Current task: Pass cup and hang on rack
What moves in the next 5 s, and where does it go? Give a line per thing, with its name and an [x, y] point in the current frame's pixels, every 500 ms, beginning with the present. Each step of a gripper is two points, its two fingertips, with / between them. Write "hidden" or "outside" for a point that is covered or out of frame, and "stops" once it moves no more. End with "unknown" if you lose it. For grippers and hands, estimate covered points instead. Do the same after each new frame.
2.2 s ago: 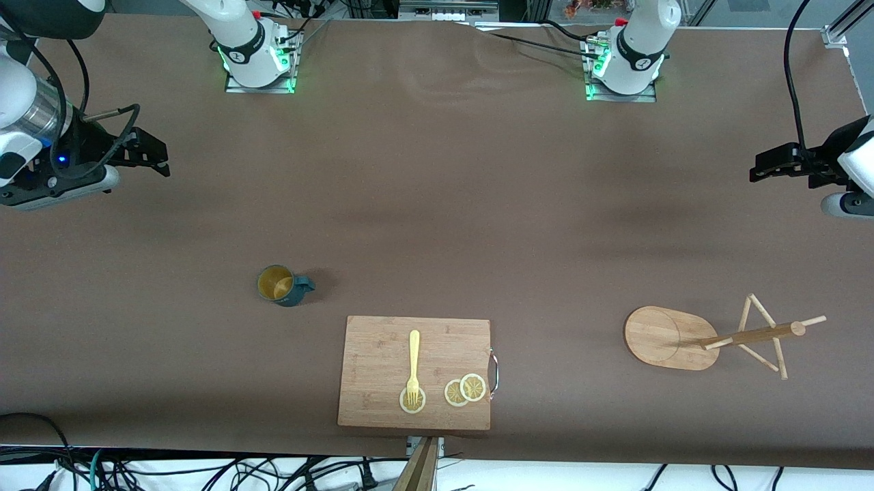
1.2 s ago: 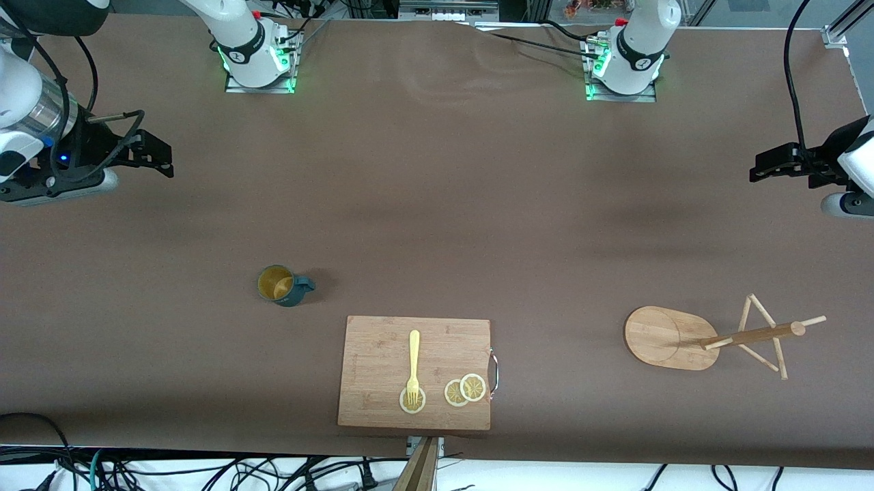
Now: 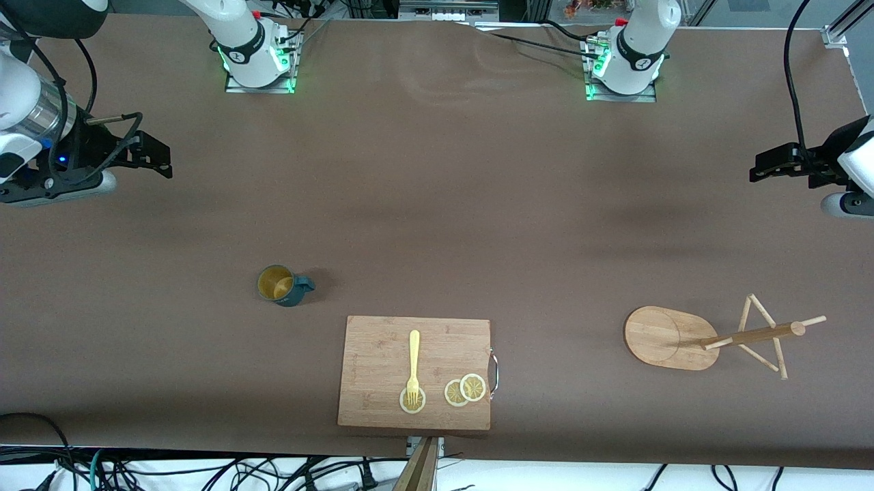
teal mug with yellow interior: [283, 286] [283, 286] [283, 286] [283, 286] [283, 286] [286, 284] [291, 280] [322, 276] [406, 237] [479, 203] [497, 195]
robot's right gripper: [115, 184]/[169, 174] [123, 189]/[175, 180] [166, 218]/[211, 210] [229, 268]/[269, 258] [239, 280]/[276, 272] [251, 283]/[276, 278] [266, 281]/[269, 280] [299, 277]/[301, 276] [375, 239]/[377, 239] [460, 192]/[461, 192] [480, 187]/[482, 187]

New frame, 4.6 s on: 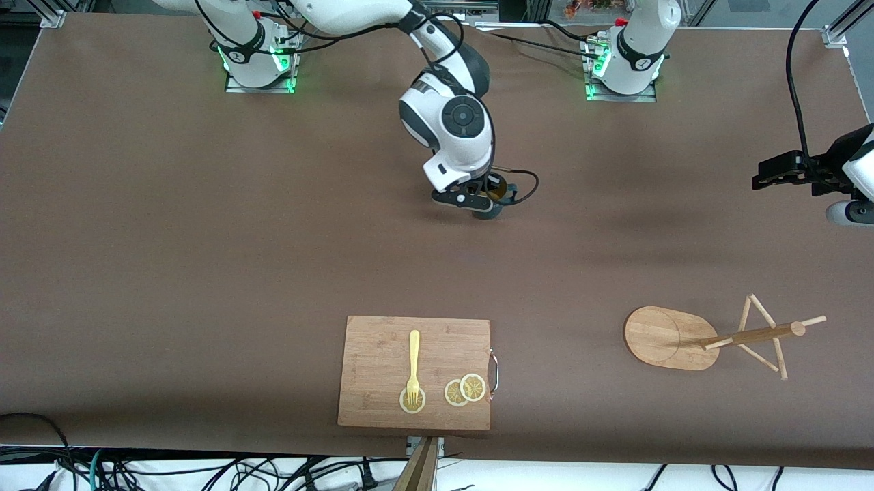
robot's left gripper: [755, 184]/[810, 189] [753, 185]/[807, 190] [721, 184]/[774, 194] [676, 168]/[714, 195] [632, 167]/[647, 207] [594, 184]/[599, 223] [563, 181]/[568, 218] [541, 182]/[547, 216] [522, 183]/[529, 215] [508, 179]/[517, 210] [509, 194]/[512, 204]
robot's right gripper: [471, 188]/[473, 189] [481, 186]/[484, 186] [476, 183]/[495, 186] [406, 191]/[450, 200] [253, 204]/[302, 209] [140, 187]/[191, 187] [136, 168]/[188, 166] [138, 169]/[191, 167] [137, 172]/[188, 170] [132, 174]/[183, 172] [124, 179]/[178, 177]

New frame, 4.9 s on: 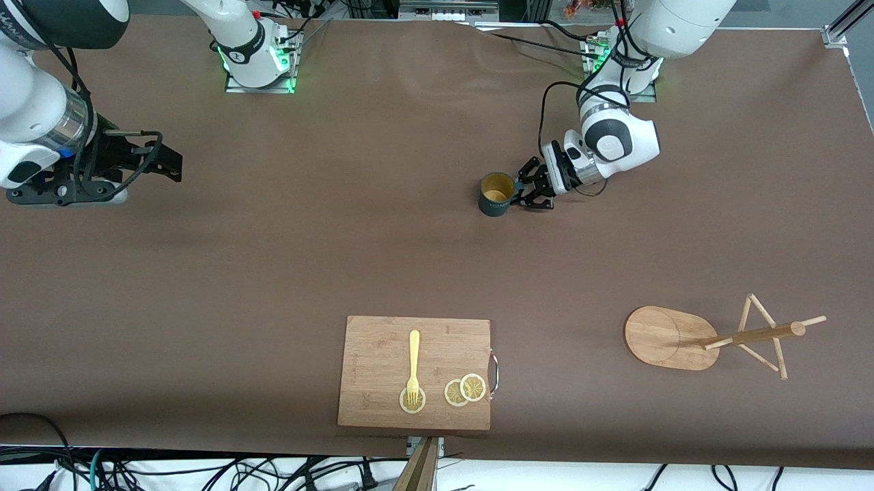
teal mug with yellow interior: [498, 194] [515, 212] [570, 224] [644, 239] [710, 257] [731, 284] [747, 301] stops
robot's left gripper: [508, 190]/[512, 204] [520, 204]/[523, 211] [572, 206]/[575, 213] [651, 201]/[651, 206] [709, 227]/[705, 228] [725, 253]/[718, 253] [743, 271]/[735, 271] [747, 276]/[738, 276] [754, 280]/[731, 279] [749, 252]/[714, 252] [742, 198]/[729, 202]

